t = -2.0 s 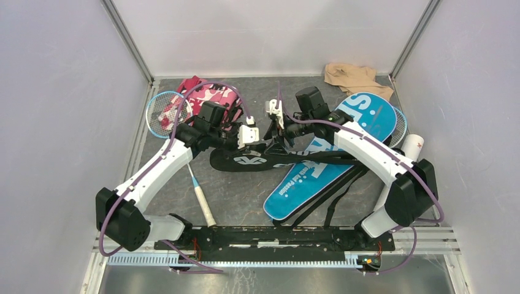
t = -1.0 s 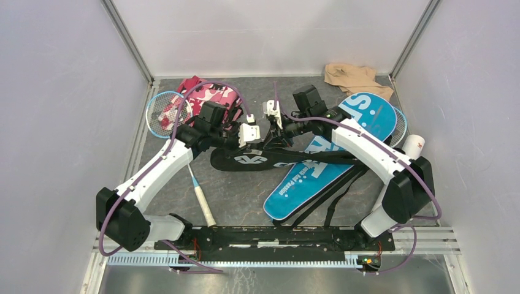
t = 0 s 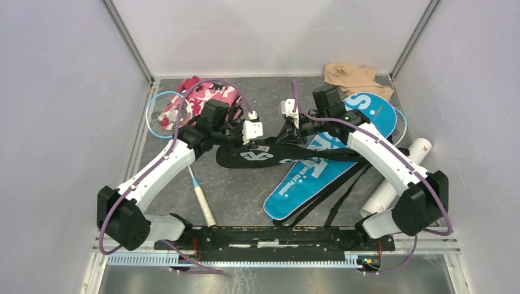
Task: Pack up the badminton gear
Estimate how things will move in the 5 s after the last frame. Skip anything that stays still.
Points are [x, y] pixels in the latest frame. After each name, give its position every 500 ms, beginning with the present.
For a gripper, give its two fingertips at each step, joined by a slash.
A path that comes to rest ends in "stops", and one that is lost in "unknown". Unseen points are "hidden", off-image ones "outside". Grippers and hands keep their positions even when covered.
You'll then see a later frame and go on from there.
black racket cover: [288, 154] [285, 154] [279, 151] [274, 149] [268, 146] [265, 143] [253, 136] [245, 123] [238, 113] [249, 116] [253, 127]
robot's left gripper: [257, 143]/[257, 145] [255, 143]/[255, 146] [252, 142]/[252, 145] [234, 136]/[235, 139] [226, 134]/[226, 136] [225, 133]/[225, 135] [215, 128]/[216, 131] [216, 120]/[218, 122] [219, 115]/[221, 117] [230, 131]/[233, 134] [233, 149]/[238, 168]
robot's right gripper: [277, 140]/[277, 139] [287, 140]/[287, 139] [306, 140]/[306, 139] [330, 139]/[330, 138] [356, 137]/[357, 136] [374, 137]/[374, 137] [404, 137]/[404, 137] [389, 129]/[392, 126] [377, 128]/[380, 125] [365, 138]/[371, 131] [370, 136]/[382, 131]

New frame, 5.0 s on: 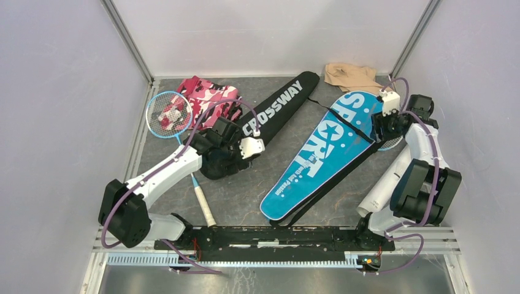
blue racket cover: [329, 153] [329, 153] [327, 151] [325, 148] [323, 138] [319, 135] [316, 137] [313, 139] [294, 126] [275, 120] [270, 121]
robot's left gripper: [233, 149]/[238, 169] [242, 145]/[247, 168] [245, 141]/[250, 165] [246, 132]/[254, 154] [286, 117]/[298, 134] [316, 124]/[331, 139] [324, 134]/[327, 137] [315, 133]/[315, 133] [289, 112]/[289, 112] [272, 111]/[272, 111] [264, 113]/[264, 113]
robot's right gripper: [371, 135]/[383, 131] [372, 136]/[386, 136] [371, 133]/[374, 134] [372, 116]/[372, 116] [359, 93]/[359, 93] [355, 81]/[355, 81] [353, 82]/[353, 82] [346, 87]/[347, 87] [323, 94]/[335, 90] [335, 114]/[352, 108] [349, 149]/[366, 151]

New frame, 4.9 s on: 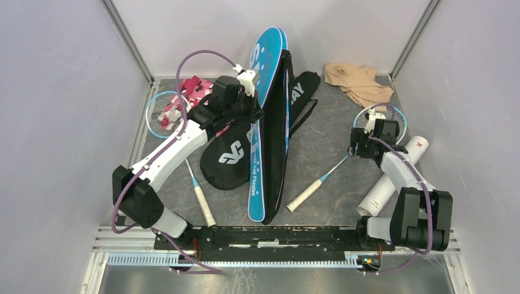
blue racket cover: [270, 121] [270, 122] [269, 123] [269, 123] [255, 120] [248, 121] [251, 120] [255, 126] [254, 135] [254, 142] [255, 147]
blue badminton racket: [357, 149] [357, 149] [357, 148] [354, 135] [340, 112] [316, 103] [299, 130] [294, 134] [274, 132] [271, 135] [270, 138]
robot's left gripper: [264, 113]/[264, 113] [264, 114]/[264, 114] [263, 114]/[263, 114] [262, 114]/[262, 114] [245, 104]/[245, 104] [243, 106]/[243, 106] [247, 107]/[247, 107] [254, 110]/[254, 110] [263, 120]/[263, 120] [261, 133]/[261, 133] [261, 132]/[261, 132]
robot's right gripper: [349, 149]/[366, 151] [349, 152]/[361, 155] [352, 148]/[355, 149] [353, 142]/[353, 142] [343, 107]/[343, 107] [320, 113]/[320, 113] [304, 133]/[304, 133] [297, 136]/[297, 136] [276, 135]/[276, 135] [269, 135]/[270, 133] [276, 150]/[282, 142]

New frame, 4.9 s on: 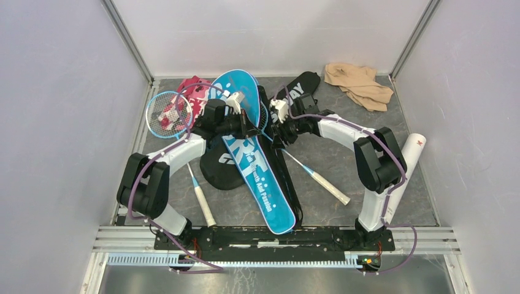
blue racket cover: [255, 147] [255, 147] [253, 146] [248, 140] [251, 133] [256, 132] [260, 141] [262, 145] stops
blue badminton racket: [270, 138] [270, 138] [268, 139] [258, 134] [260, 126] [270, 125] [266, 133] [264, 135] [263, 136] [263, 134] [266, 131]
robot's left gripper: [261, 132]/[261, 132] [261, 132]/[261, 132] [261, 131]/[261, 131] [262, 132]/[262, 132] [269, 124]/[269, 124] [273, 125]/[273, 125] [278, 133]/[278, 133] [278, 138]/[278, 138] [273, 139]/[274, 139] [273, 137]/[275, 137] [277, 134]/[277, 134]
robot's right gripper: [273, 147]/[278, 140] [293, 157]/[298, 146] [295, 166]/[296, 165] [284, 164]/[284, 164] [287, 156]/[287, 156] [299, 157]/[299, 157] [290, 165]/[290, 165] [284, 160]/[284, 160] [283, 158]/[283, 158] [280, 156]/[280, 156] [279, 155]/[280, 155]

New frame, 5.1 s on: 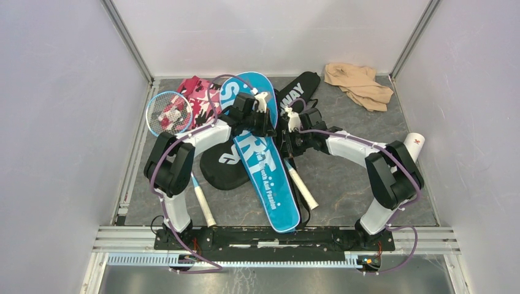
blue racket cover: [260, 147] [257, 150] [257, 150] [255, 151] [253, 153] [252, 154] [250, 156] [248, 157] [247, 158] stops
blue badminton racket: [267, 130] [264, 136] [264, 136] [263, 138] [260, 140] [258, 142] [256, 144] [255, 145] stops
robot's left gripper: [276, 135]/[277, 135] [274, 138]/[275, 138] [272, 137]/[273, 137] [271, 139]/[272, 139] [269, 141]/[271, 142] [267, 143]/[268, 143] [267, 142]/[269, 143] [265, 144]/[267, 145] [262, 145]/[265, 147] [259, 144]/[262, 146] [251, 141]/[260, 145]
robot's right gripper: [278, 156]/[279, 156] [271, 155]/[275, 153] [279, 172]/[285, 164] [282, 181]/[287, 173] [282, 187]/[283, 183] [275, 179]/[275, 179] [279, 182]/[282, 175] [277, 190]/[281, 179] [272, 190]/[277, 178] [268, 193]/[273, 181] [271, 190]/[273, 187]

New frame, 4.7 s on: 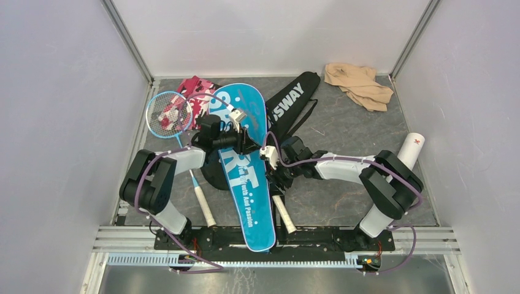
blue racket cover: [245, 160] [245, 160] [245, 160] [245, 159] [245, 159] [252, 158] [268, 158] [277, 155] [278, 154] [281, 154] [296, 153]
blue badminton racket: [253, 149] [255, 147] [256, 146] [257, 145] [257, 144] [263, 144] [278, 144] [288, 143] [289, 143] [289, 142] [303, 139]
robot's left gripper: [257, 143]/[261, 147] [251, 138]/[262, 142] [262, 146]/[275, 150] [258, 141]/[272, 145] [264, 141]/[265, 141] [270, 135]/[270, 135] [281, 129]/[281, 129] [285, 127]/[285, 127] [285, 127]/[285, 127] [283, 127]/[283, 127] [285, 121]/[285, 121]
robot's right gripper: [269, 193]/[273, 184] [274, 187]/[274, 187] [277, 185]/[279, 182] [282, 181]/[284, 176] [285, 179]/[288, 174] [284, 164]/[288, 158] [287, 148]/[295, 142] [294, 153]/[303, 148] [293, 154]/[300, 150] [298, 154]/[298, 154] [312, 140]/[312, 140]

